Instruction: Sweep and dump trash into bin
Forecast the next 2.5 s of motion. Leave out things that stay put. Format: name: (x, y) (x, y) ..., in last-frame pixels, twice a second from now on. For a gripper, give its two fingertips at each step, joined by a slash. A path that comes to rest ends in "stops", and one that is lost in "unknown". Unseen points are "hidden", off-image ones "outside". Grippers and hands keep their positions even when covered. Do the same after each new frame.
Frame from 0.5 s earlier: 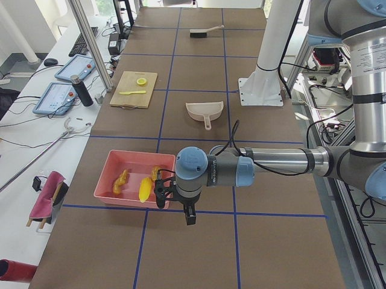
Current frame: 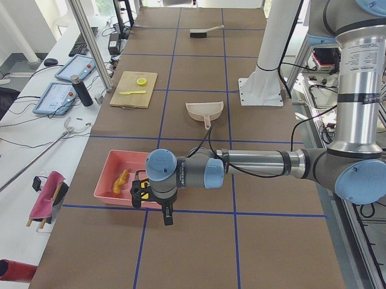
robot's left gripper: (170, 219)/(168, 196) (162, 214)/(161, 191) (161, 212)/(161, 190) (163, 214)/(163, 192) stops

